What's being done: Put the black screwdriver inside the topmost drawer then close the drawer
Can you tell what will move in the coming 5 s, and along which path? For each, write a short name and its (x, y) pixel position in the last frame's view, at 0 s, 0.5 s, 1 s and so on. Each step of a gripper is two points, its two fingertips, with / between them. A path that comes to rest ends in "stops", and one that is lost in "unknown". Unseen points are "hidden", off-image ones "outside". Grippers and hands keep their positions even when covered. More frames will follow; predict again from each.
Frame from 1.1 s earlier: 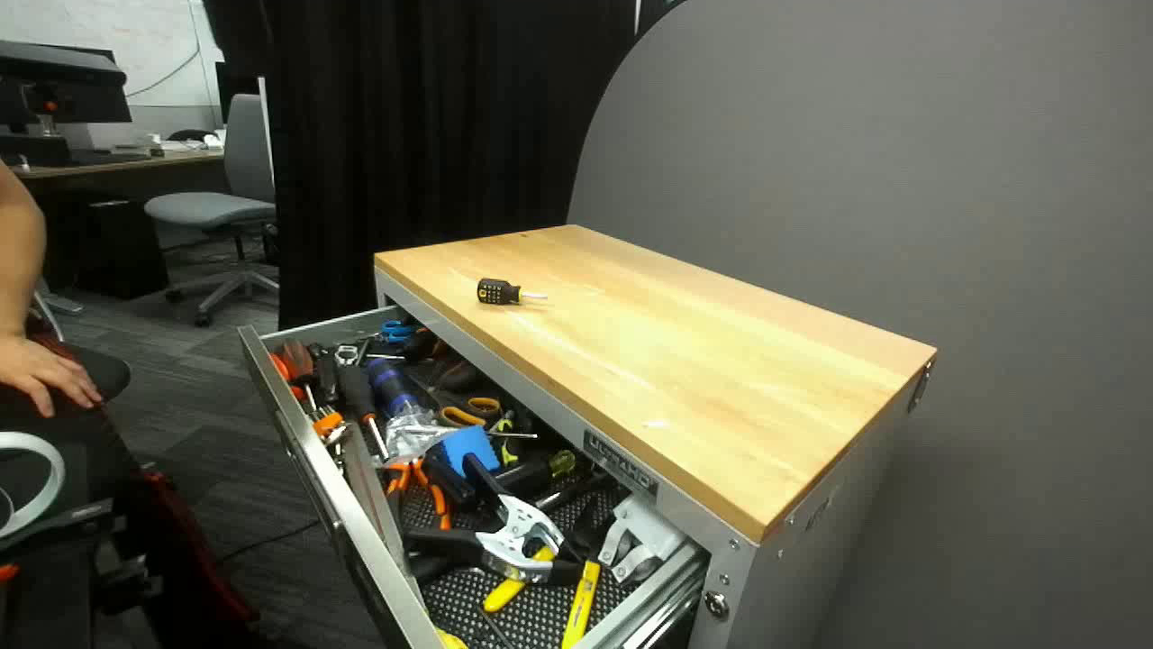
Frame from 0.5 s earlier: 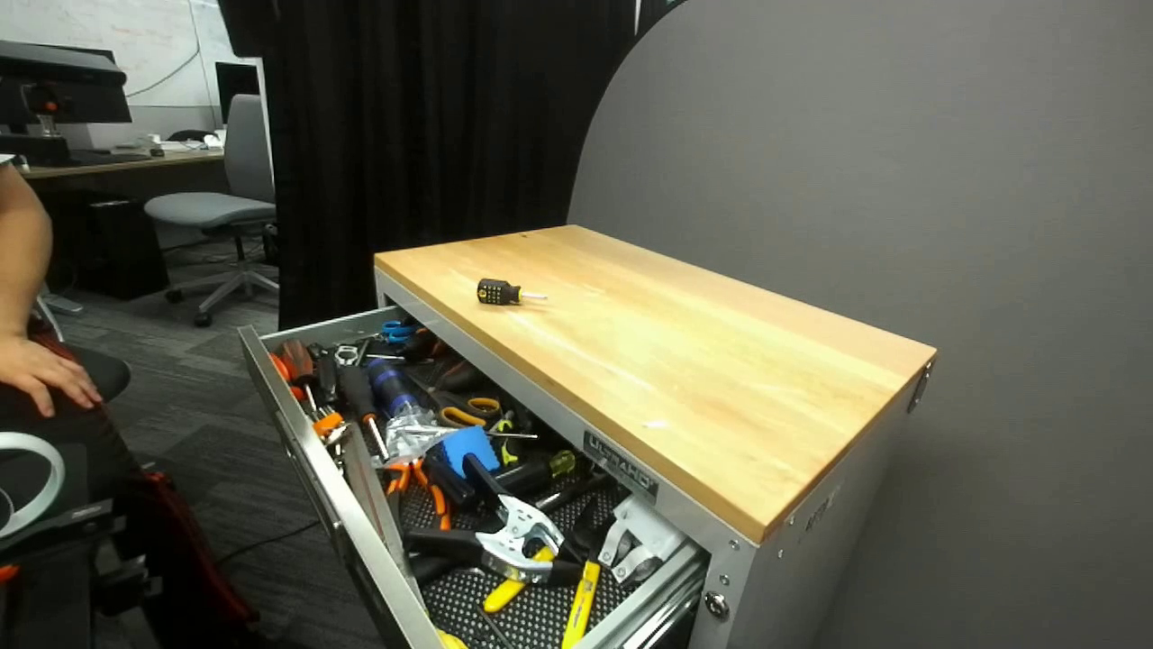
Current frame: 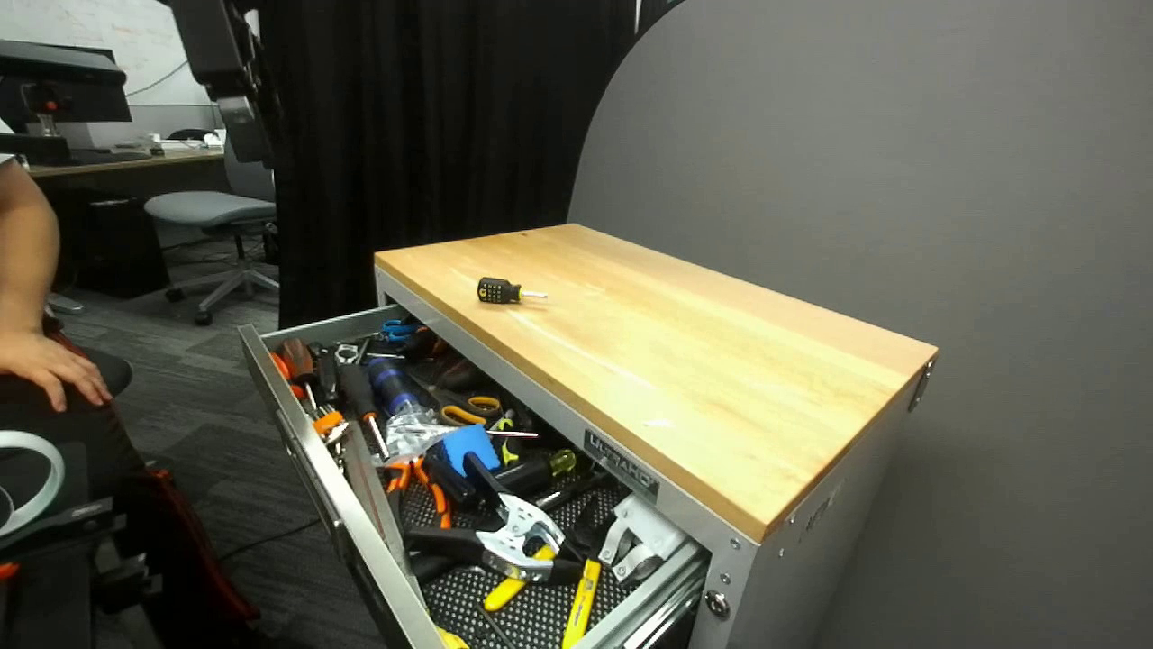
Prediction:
black stubby screwdriver: (506, 292) (506, 292) (506, 292) (506, 292) (502, 296) (495, 305) (483, 327) (459, 413) (481, 397) stops
gripper: (263, 158)/(282, 168) (343, 257)/(354, 234) (452, 277)/(455, 251) (498, 282)/(498, 260) (501, 303)/(506, 287) (487, 301)/(490, 294) (463, 322)/(462, 315) (385, 382)/(379, 366) (242, 469)/(231, 438) (262, 481)/(260, 470) (281, 496)/(281, 496)

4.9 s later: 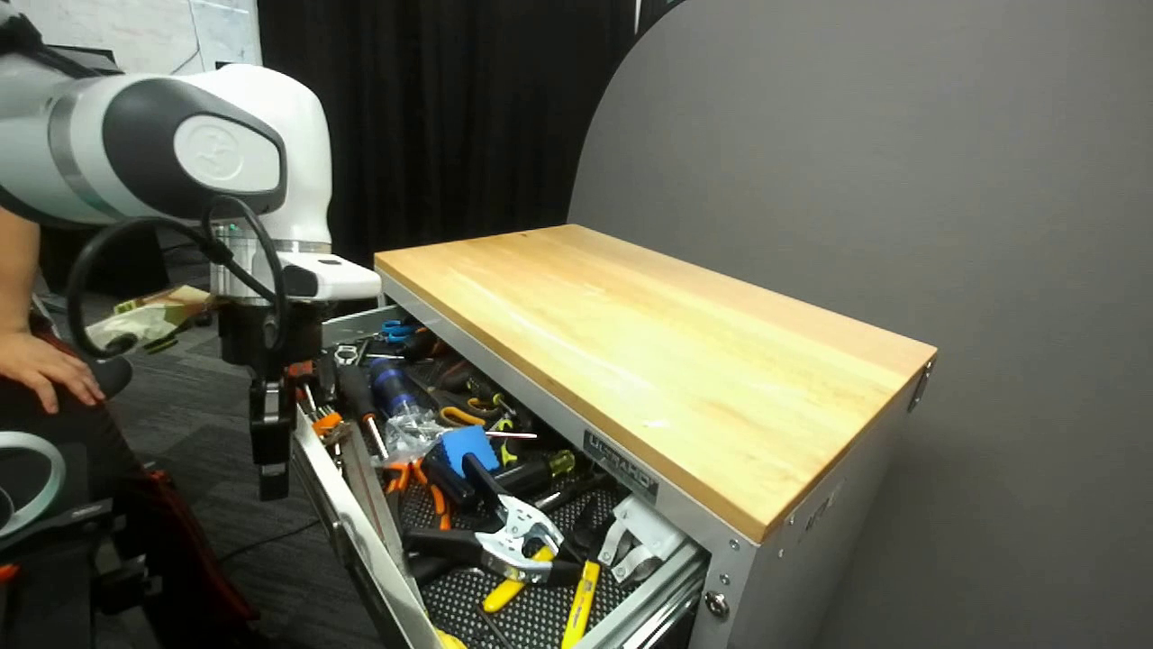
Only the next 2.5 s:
metal tool drawer with black front: (465, 483) (490, 475) (545, 455) (594, 438) (609, 432) (612, 431)
gripper: (277, 495)/(277, 495) (326, 473)/(326, 472) (398, 417)/(398, 417) (442, 391)/(442, 391) (456, 369)/(455, 369) (437, 380)/(429, 372)

